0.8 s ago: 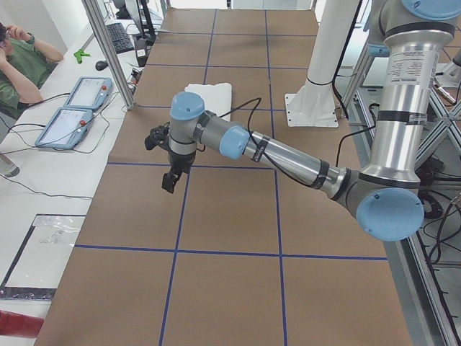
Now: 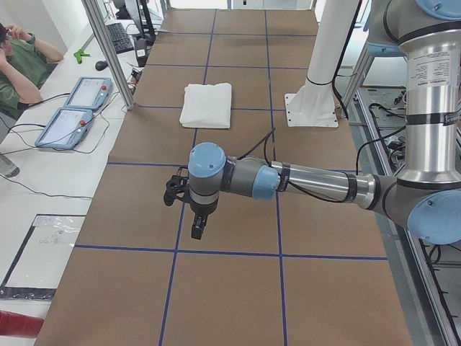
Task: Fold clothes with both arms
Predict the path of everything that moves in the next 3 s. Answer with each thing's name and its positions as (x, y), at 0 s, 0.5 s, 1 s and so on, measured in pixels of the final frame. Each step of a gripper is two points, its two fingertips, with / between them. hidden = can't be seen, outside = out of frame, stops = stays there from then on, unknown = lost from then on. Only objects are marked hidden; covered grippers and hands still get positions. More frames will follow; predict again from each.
robot's left gripper: (199, 235)/(207, 211) (213, 245)/(218, 219) (217, 249)/(222, 223) (218, 249)/(223, 223) (223, 252)/(226, 226) stops

